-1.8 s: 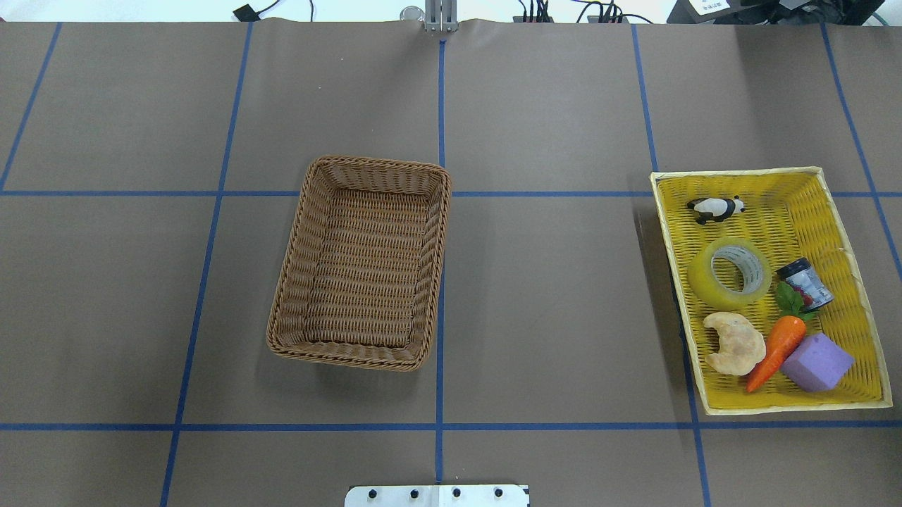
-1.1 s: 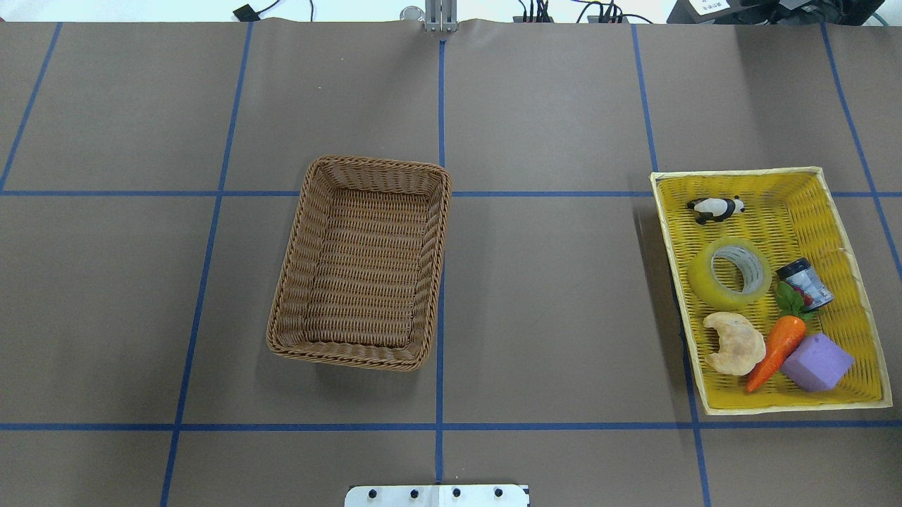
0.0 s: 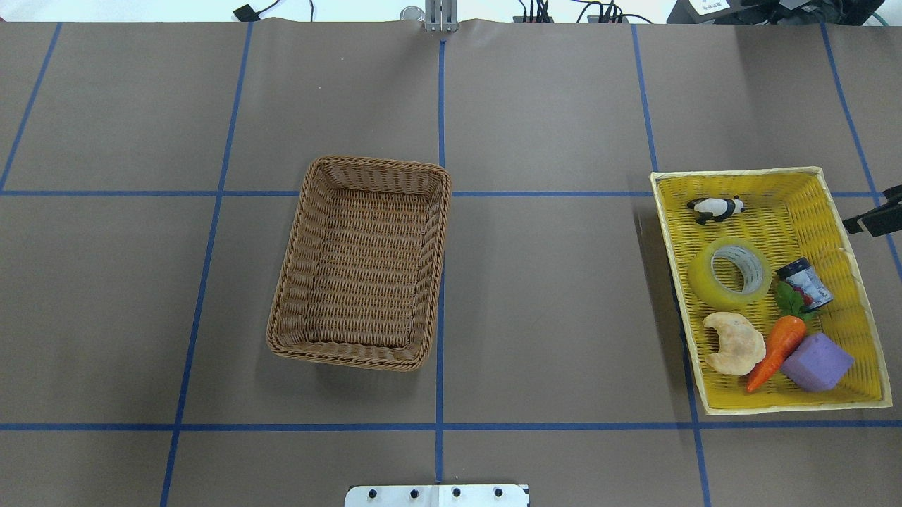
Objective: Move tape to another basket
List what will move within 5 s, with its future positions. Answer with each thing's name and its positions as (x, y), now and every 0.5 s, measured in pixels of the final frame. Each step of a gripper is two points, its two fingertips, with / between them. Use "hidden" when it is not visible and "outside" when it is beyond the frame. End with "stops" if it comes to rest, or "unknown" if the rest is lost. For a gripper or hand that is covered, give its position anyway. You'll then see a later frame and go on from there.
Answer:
yellow tape roll: (730, 273) (730, 273) (730, 273) (730, 273) (730, 273) (726, 272) (731, 260) (709, 238) (675, 232) (679, 236) (693, 233)
robot's left gripper: outside outside outside outside outside outside outside outside outside outside/(19, 159) (127, 138)/(164, 121)
robot's right gripper: (853, 219)/(892, 190) (836, 219)/(879, 198) (769, 232)/(809, 211) (732, 251)/(771, 226) (732, 259)/(765, 238) (741, 256)/(754, 248) (758, 242)/(766, 238) (731, 227)/(739, 227) (696, 225)/(703, 227) (689, 237)/(694, 240) (709, 235)/(709, 240)

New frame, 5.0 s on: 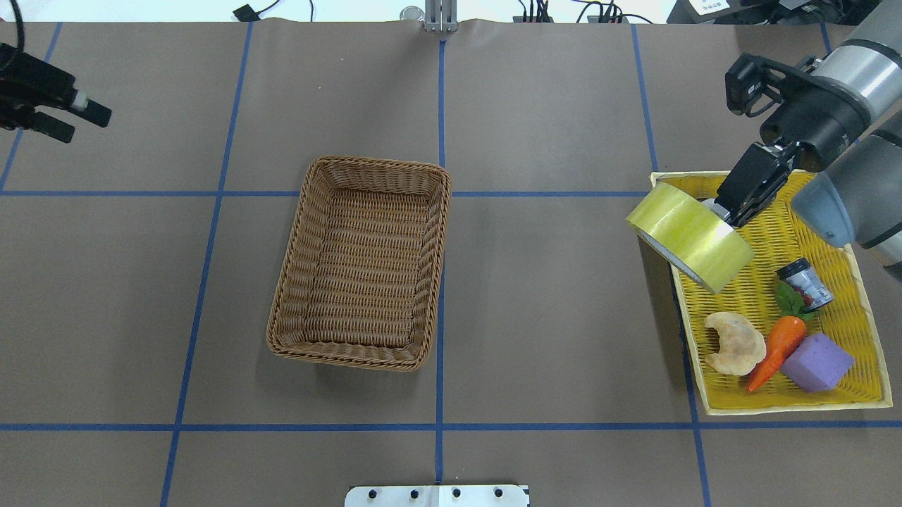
yellow tape roll: (691, 237) (725, 181) (668, 104) (583, 71) (542, 79) (481, 90) (414, 102) (412, 115) (410, 127) (406, 133) (401, 131)
robot's left gripper: (119, 137)/(156, 121) (181, 122)/(221, 105) (231, 109)/(266, 70) (318, 112)/(338, 50) (338, 97)/(351, 23) (343, 94)/(347, 8) (362, 106)/(365, 16) (390, 122)/(396, 36) (402, 122)/(406, 43) (401, 121)/(405, 47) (410, 104)/(413, 68)
robot's right gripper: (707, 236)/(707, 241) (726, 200)/(720, 210) (662, 124)/(657, 138) (582, 98)/(580, 113) (515, 116)/(513, 130) (461, 113)/(459, 127) (422, 131)/(421, 144) (410, 150)/(410, 162) (412, 160)/(411, 172) stops

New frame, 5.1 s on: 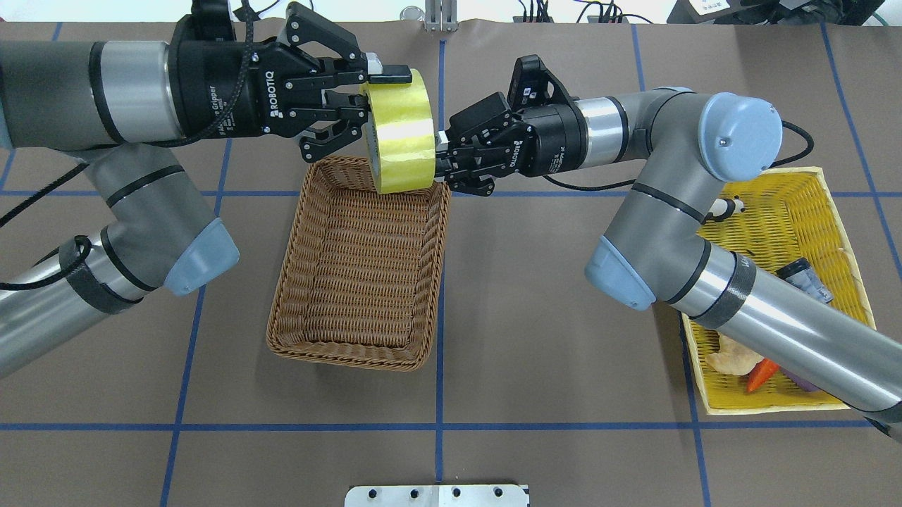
yellow tape roll: (400, 131) (391, 136) (355, 148) (330, 161) (305, 174) (297, 184) (298, 202) (320, 241) (349, 268) (359, 266) (365, 264)
robot's left gripper: (411, 100)/(413, 73) (405, 100)/(406, 79) (365, 116)/(365, 97) (327, 138)/(330, 125) (323, 150)/(331, 138) (318, 164)/(327, 152) (318, 175)/(327, 163) (342, 220)/(352, 210) (382, 251)/(393, 242) stops
robot's right gripper: (410, 156)/(410, 171) (423, 140)/(421, 180) (497, 129)/(491, 173) (575, 127)/(575, 163) (638, 131)/(646, 157) (665, 153)/(691, 181) (700, 178)/(743, 194) (741, 177)/(791, 176) (770, 168)/(823, 159) (799, 165)/(850, 153) (800, 167)/(851, 156)

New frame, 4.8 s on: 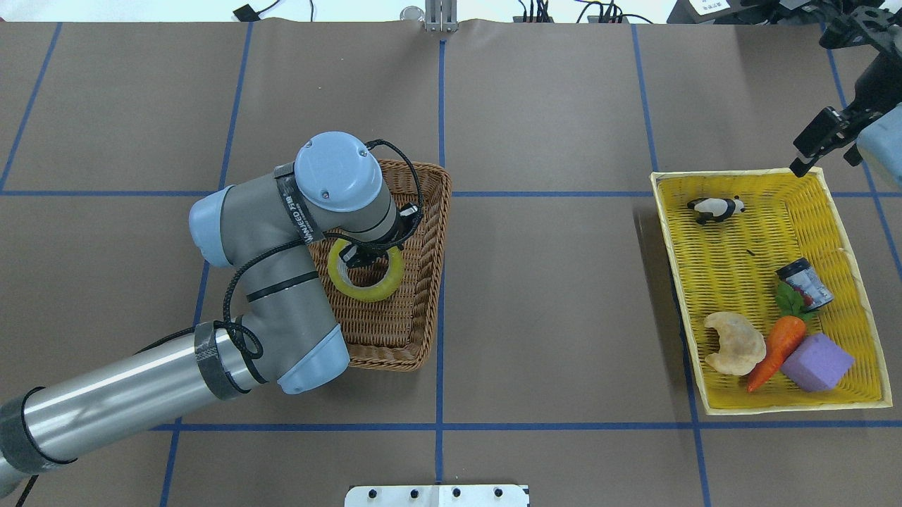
robot's left gripper: (388, 253)/(398, 246) (386, 253)/(396, 246) (375, 259)/(401, 242) (357, 253)/(405, 224) (238, 207)/(302, 191) (59, 112)/(129, 125) outside outside outside outside outside
robot's right gripper: (801, 167)/(852, 155) (799, 167)/(851, 157) (797, 168)/(848, 158) (795, 168)/(845, 159) (802, 161)/(856, 149) (820, 146)/(876, 132) (871, 130)/outside outside outside outside outside

